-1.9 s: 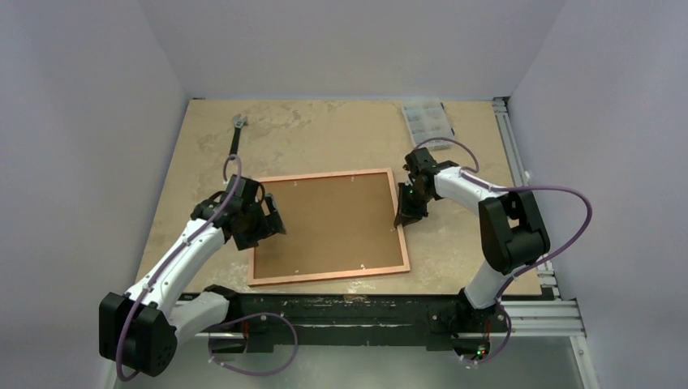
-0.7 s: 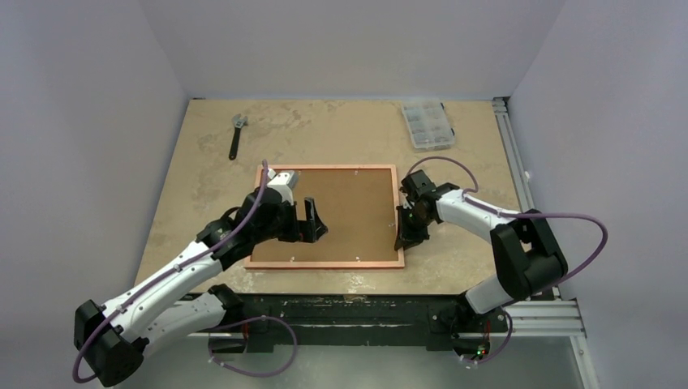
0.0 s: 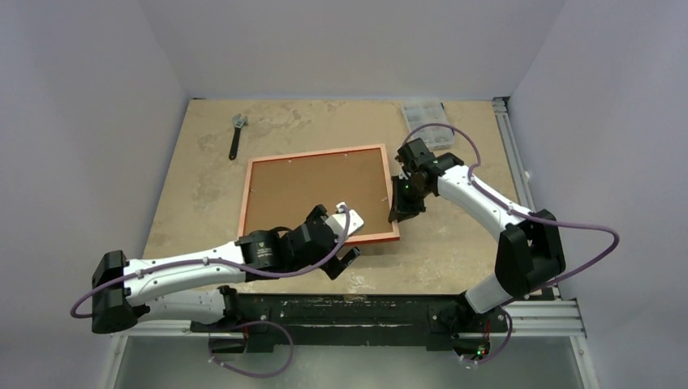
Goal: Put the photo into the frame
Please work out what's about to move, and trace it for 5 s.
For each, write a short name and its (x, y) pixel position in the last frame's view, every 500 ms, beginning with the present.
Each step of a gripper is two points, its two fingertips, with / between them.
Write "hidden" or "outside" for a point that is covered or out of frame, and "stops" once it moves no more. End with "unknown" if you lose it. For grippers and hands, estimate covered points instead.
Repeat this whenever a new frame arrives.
red picture frame with photo: (317, 196) (310, 196) (299, 196) (287, 197) (285, 197) (279, 214) (276, 227) (276, 227) (276, 227) (276, 226) (271, 222)
robot's left gripper: (325, 230)/(347, 256) (315, 224)/(333, 247) (311, 224)/(317, 231) (300, 221)/(305, 226) (300, 221)/(305, 226) (285, 224)/(292, 230) (282, 225)/(282, 225) (293, 236)/(306, 246) (293, 238)/(322, 253) stops
robot's right gripper: (392, 220)/(393, 220) (386, 214)/(387, 214) (383, 212)/(384, 213) (369, 178)/(385, 179) (375, 148)/(388, 141) (371, 158)/(384, 137) (363, 201)/(366, 161) (355, 188)/(371, 169) (348, 239)/(370, 232) (348, 256)/(362, 251) (350, 247)/(351, 247)

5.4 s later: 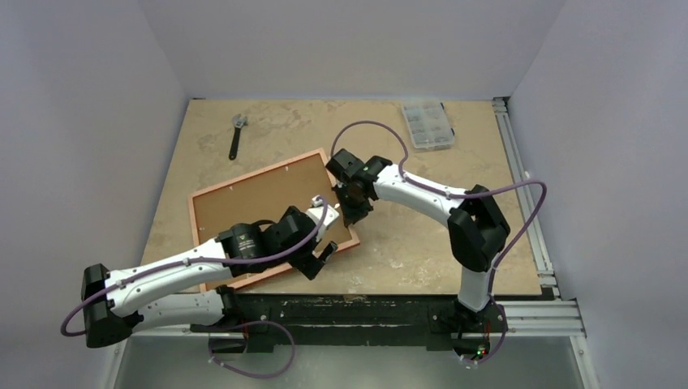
red picture frame with photo: (268, 218) (265, 212) (262, 209) (258, 205) (254, 205) (250, 203) (248, 203) (248, 204) (247, 206) (245, 211) (245, 216)
robot's left gripper: (297, 238)/(322, 261) (299, 231)/(319, 257) (297, 229)/(306, 241) (293, 229)/(297, 234) (290, 225)/(294, 228) (283, 218)/(288, 222) (268, 213)/(273, 217) (273, 218)/(278, 223) (277, 221)/(282, 226) (272, 213)/(289, 225) (268, 195)/(306, 211)
robot's right gripper: (349, 223)/(349, 222) (349, 207)/(349, 207) (346, 204)/(346, 204) (339, 198)/(342, 198) (343, 162)/(366, 158) (365, 159)/(383, 145) (357, 190)/(366, 152) (323, 205)/(321, 169) (307, 197)/(304, 180) (311, 199)/(310, 193) (321, 205)/(319, 199)

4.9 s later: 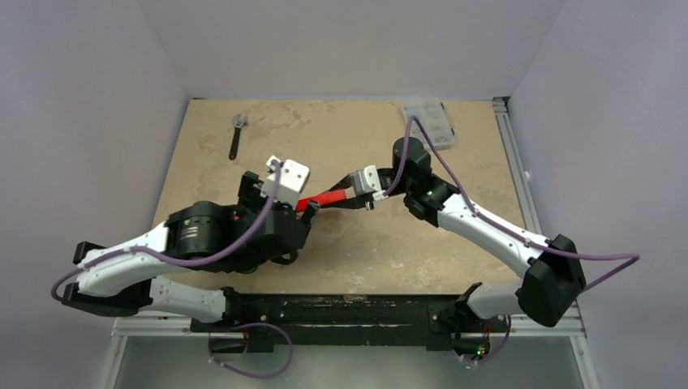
red picture frame with photo: (243, 217) (261, 214) (287, 217) (312, 200) (321, 205) (321, 205) (321, 205) (324, 205) (332, 206) (343, 207) (353, 207)
robot's left gripper: (268, 197)/(305, 214) (267, 184)/(305, 196) (295, 201)/(330, 208) (298, 218)/(330, 222) (289, 231)/(321, 232) (280, 247)/(311, 242) (278, 262)/(302, 247) (287, 250)/(306, 232) (292, 241)/(314, 226) (295, 218)/(319, 206) (292, 239)/(315, 226)
robot's right gripper: (320, 205)/(318, 199) (323, 190)/(324, 186) (361, 205)/(363, 204) (382, 200)/(386, 202) (393, 205)/(409, 210) (394, 201)/(414, 205) (387, 173)/(410, 177) (372, 183)/(391, 188) (387, 206)/(406, 211) (388, 216)/(408, 222) (382, 199)/(403, 204)

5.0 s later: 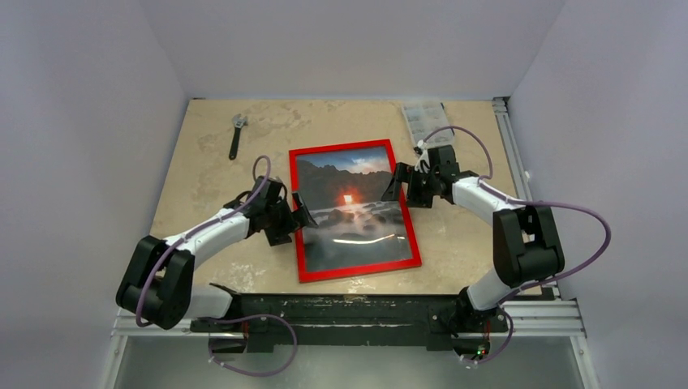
robot's left gripper: (292, 239)/(315, 226) (297, 227)/(320, 214) (298, 222)/(322, 210) (302, 214)/(326, 203) (302, 207)/(326, 197) (297, 212)/(322, 201) (284, 198)/(306, 192) (256, 196)/(281, 195) (233, 198)/(265, 195) (217, 192)/(247, 186) (223, 179)/(253, 176)
robot's right gripper: (382, 199)/(403, 204) (383, 211)/(402, 216) (395, 210)/(419, 214) (393, 219)/(416, 225) (389, 226)/(411, 231) (387, 223)/(411, 228) (387, 196)/(410, 198) (403, 174)/(430, 174) (429, 195)/(459, 196) (437, 192)/(467, 195) (443, 176)/(473, 182)

